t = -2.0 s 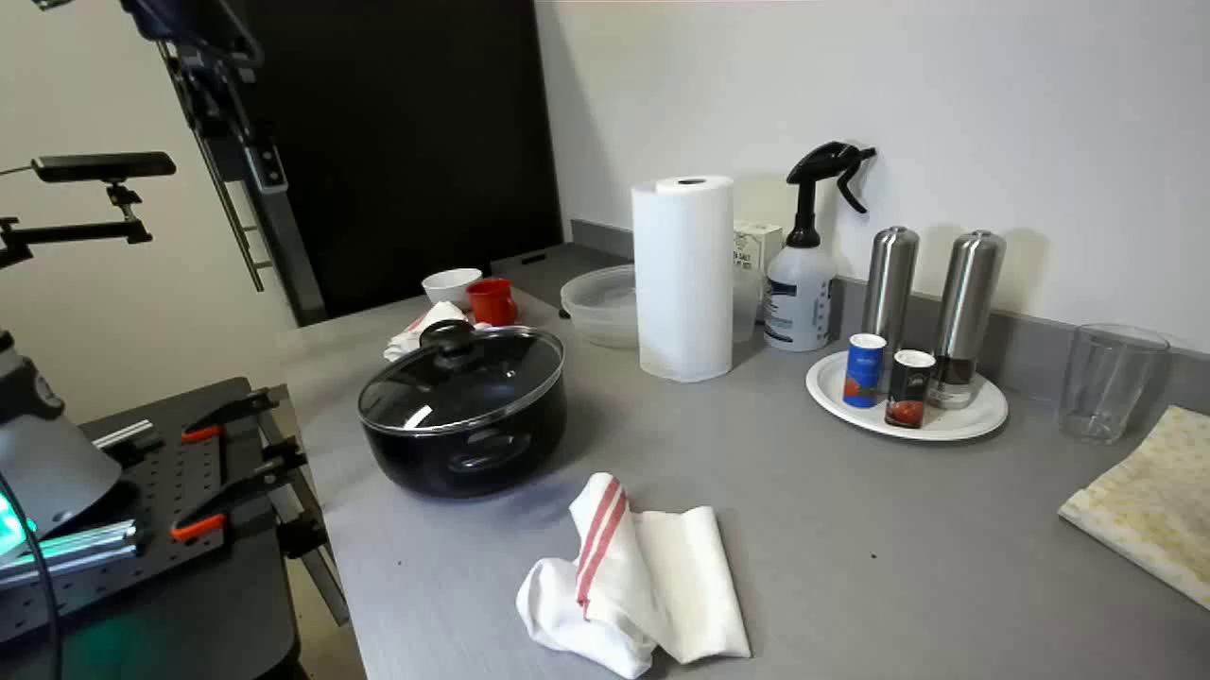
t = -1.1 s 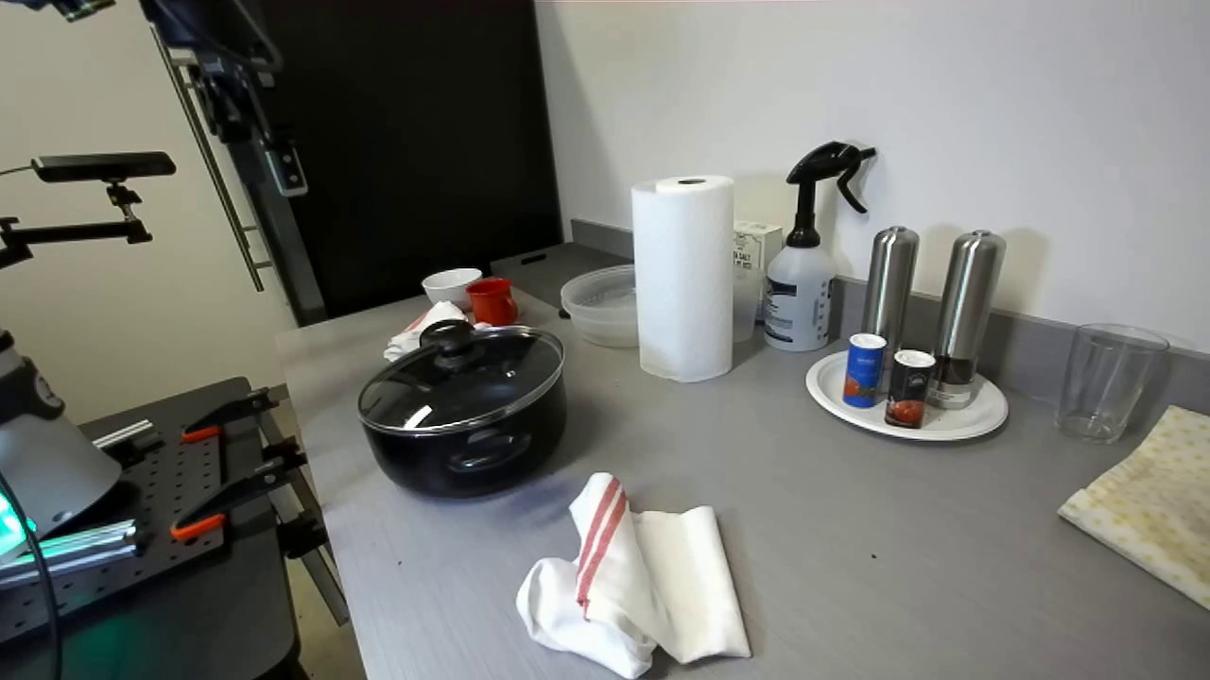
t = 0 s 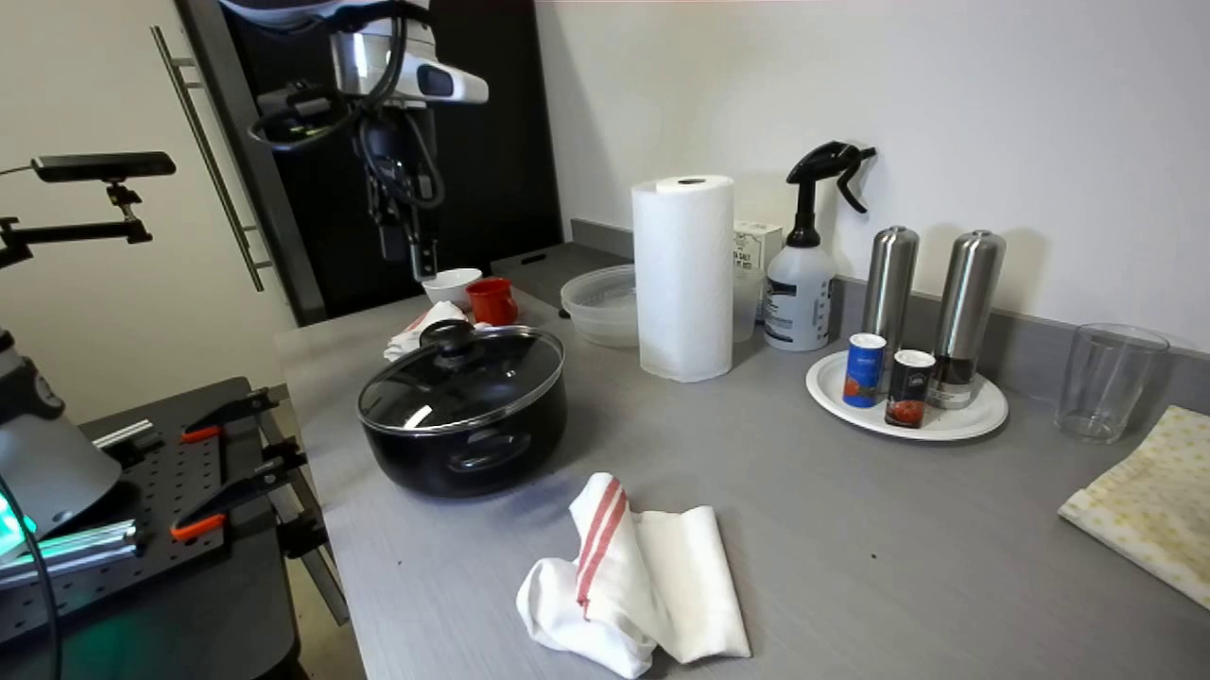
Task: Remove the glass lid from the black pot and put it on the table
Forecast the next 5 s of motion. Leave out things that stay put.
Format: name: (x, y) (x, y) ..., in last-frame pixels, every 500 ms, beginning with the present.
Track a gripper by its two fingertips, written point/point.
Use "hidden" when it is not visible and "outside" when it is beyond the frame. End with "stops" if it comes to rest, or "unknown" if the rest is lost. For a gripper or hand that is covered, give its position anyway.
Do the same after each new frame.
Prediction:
gripper: (427, 280)/(398, 262) (472, 322)/(446, 297) (476, 335)/(451, 308) (464, 339)/(441, 311) (457, 359)/(435, 328) (450, 366)/(439, 347) (444, 361)/(441, 355) (444, 358)/(443, 356) (458, 353)/(444, 334) (476, 339)/(452, 312) (481, 338)/(457, 310)

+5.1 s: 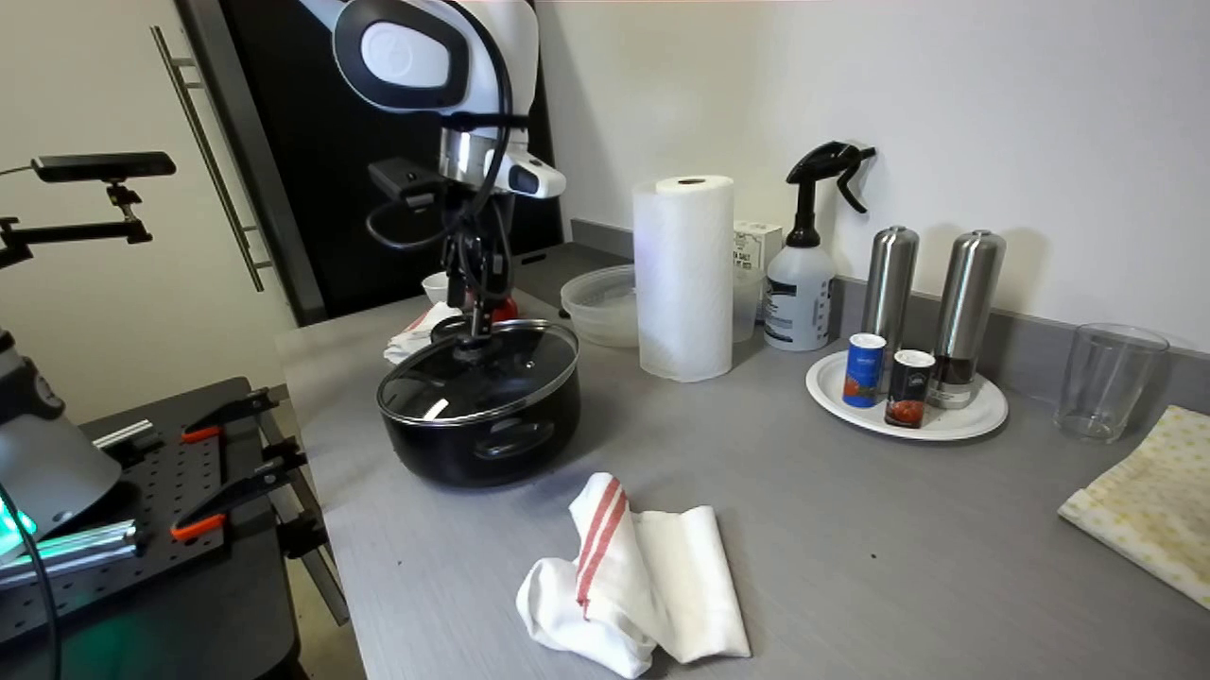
glass lid with black knob: (478, 370) (478, 370) (478, 370) (478, 368) (467, 335) (432, 308) (393, 301) (354, 306) (353, 319) (379, 327) (408, 334)
gripper: (482, 338)/(458, 311) (489, 347)/(466, 320) (486, 349)/(473, 333) (486, 348)/(473, 333) (474, 314)/(461, 301) (441, 282)/(425, 273) (401, 270)/(379, 267) (365, 279)/(340, 280) (363, 295)/(337, 297) (398, 301)/(374, 302) (426, 313)/(402, 313)

